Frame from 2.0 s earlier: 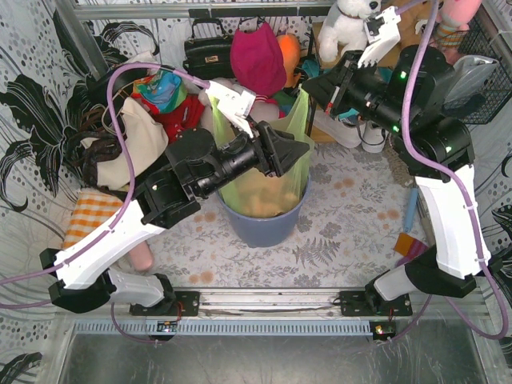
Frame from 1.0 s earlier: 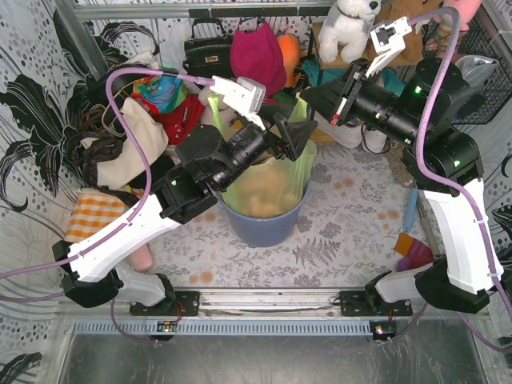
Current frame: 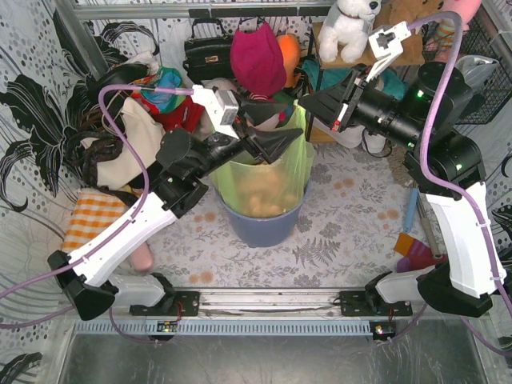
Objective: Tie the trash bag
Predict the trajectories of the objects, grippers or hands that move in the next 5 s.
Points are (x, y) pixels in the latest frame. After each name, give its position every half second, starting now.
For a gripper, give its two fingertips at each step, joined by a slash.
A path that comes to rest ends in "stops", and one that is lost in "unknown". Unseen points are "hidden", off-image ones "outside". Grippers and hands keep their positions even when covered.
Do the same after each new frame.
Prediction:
robot's left gripper: (285, 103)/(301, 127) (300, 98)/(308, 112) (303, 106)/(303, 106) (303, 106)/(303, 106) (303, 108)/(303, 108) stops
robot's right gripper: (302, 97)/(302, 97) (301, 100)/(301, 100) (303, 97)/(308, 94) (302, 93)/(306, 91) (303, 87)/(303, 87) (301, 87)/(305, 85) (300, 102)/(306, 99) (302, 99)/(302, 99) (305, 87)/(305, 87) (302, 94)/(306, 92) (302, 94)/(311, 92)

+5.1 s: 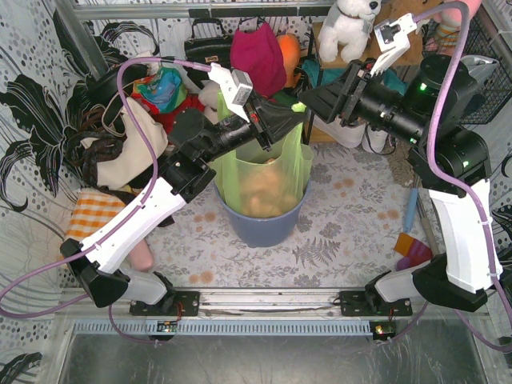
robot's left gripper: (303, 109)/(304, 110) (303, 108)/(304, 109) (300, 101)/(306, 110) (304, 105)/(304, 105) (304, 121)/(304, 121) (301, 140)/(301, 140) (298, 151)/(298, 151) stops
robot's right gripper: (303, 93)/(313, 90) (301, 94)/(305, 93) (303, 94)/(303, 94) (302, 94)/(302, 94) (289, 86)/(300, 79) (252, 97)/(256, 76) (241, 105)/(240, 83) (229, 100)/(228, 85) (229, 99)/(228, 85) (237, 101)/(236, 87) (236, 95)/(236, 95)

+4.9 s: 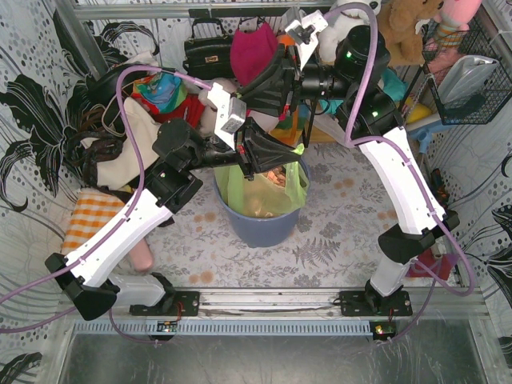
robot's left gripper: (300, 153)/(300, 153) (299, 144)/(299, 144) (284, 126)/(284, 126) (277, 125)/(277, 125) (275, 123)/(275, 123) (274, 123)/(274, 123) (274, 125)/(274, 125) (274, 126)/(274, 126) (277, 128)/(277, 128) (276, 129)/(276, 129) (240, 115)/(255, 131)
robot's right gripper: (236, 98)/(236, 94) (231, 83)/(231, 83) (259, 82)/(259, 82) (286, 104)/(286, 104) (270, 147)/(270, 147) (253, 164)/(253, 164) (262, 161)/(262, 161) (259, 159)/(259, 159) (250, 153)/(250, 153) (263, 156)/(263, 156) (267, 153)/(267, 153)

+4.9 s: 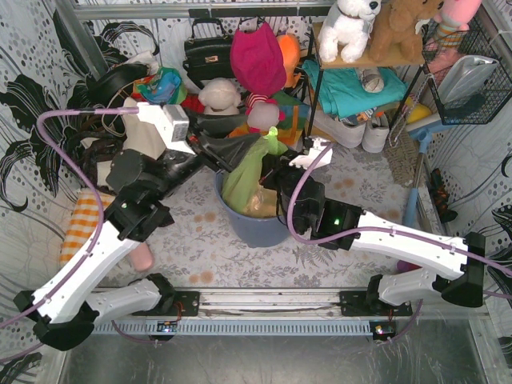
robot's left gripper: (246, 116)/(260, 132) (231, 125)/(246, 138) (257, 150)/(258, 152) (248, 158)/(248, 158) (250, 171)/(250, 171) (248, 178)/(248, 178) (220, 151)/(229, 160) (237, 147)/(246, 154) (252, 177)/(254, 182) (226, 155)/(235, 162) (225, 135)/(235, 143)
robot's right gripper: (266, 153)/(266, 153) (267, 152)/(267, 152) (268, 152)/(268, 152) (261, 149)/(261, 149) (251, 143)/(251, 143) (242, 148)/(242, 148) (239, 148)/(239, 148) (239, 150)/(239, 150) (237, 149)/(237, 149) stops

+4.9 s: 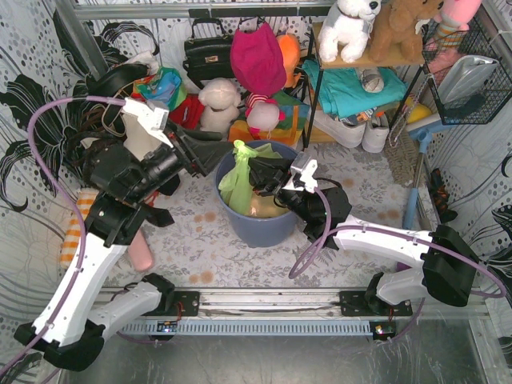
robot's left gripper: (221, 134)/(232, 143) (233, 137)/(242, 143) (228, 137)/(240, 146) (236, 142)/(239, 143) (232, 139)/(232, 139) (229, 134)/(234, 138) (224, 135)/(235, 141) (232, 143)/(237, 145) (235, 136)/(237, 137) (233, 126)/(233, 126) (241, 128)/(241, 128)
robot's right gripper: (235, 152)/(235, 152) (235, 152)/(235, 152) (235, 152)/(235, 152) (234, 153)/(234, 153) (235, 152)/(235, 152) (235, 152)/(235, 152) (235, 152)/(235, 152) (235, 152)/(235, 152) (236, 152)/(236, 152) (242, 158)/(244, 156) (244, 166)/(258, 148)

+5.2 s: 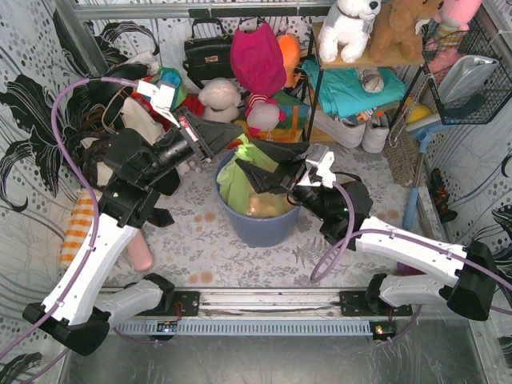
robot's left gripper: (241, 127)/(241, 127) (241, 126)/(241, 126) (240, 118)/(240, 118) (246, 116)/(246, 116) (252, 127)/(252, 127) (252, 124)/(252, 124) (250, 112)/(259, 113) (243, 131)/(255, 131) (256, 139)/(264, 138) (264, 133)/(264, 133) (262, 129)/(262, 129)
robot's right gripper: (238, 157)/(251, 140) (243, 143)/(244, 143) (246, 153)/(246, 153) (244, 205)/(244, 205) (252, 240)/(252, 240) (256, 251)/(256, 251) (253, 214)/(258, 204) (267, 204)/(275, 198) (270, 203)/(276, 200) (255, 208)/(265, 204) (240, 202)/(250, 201)

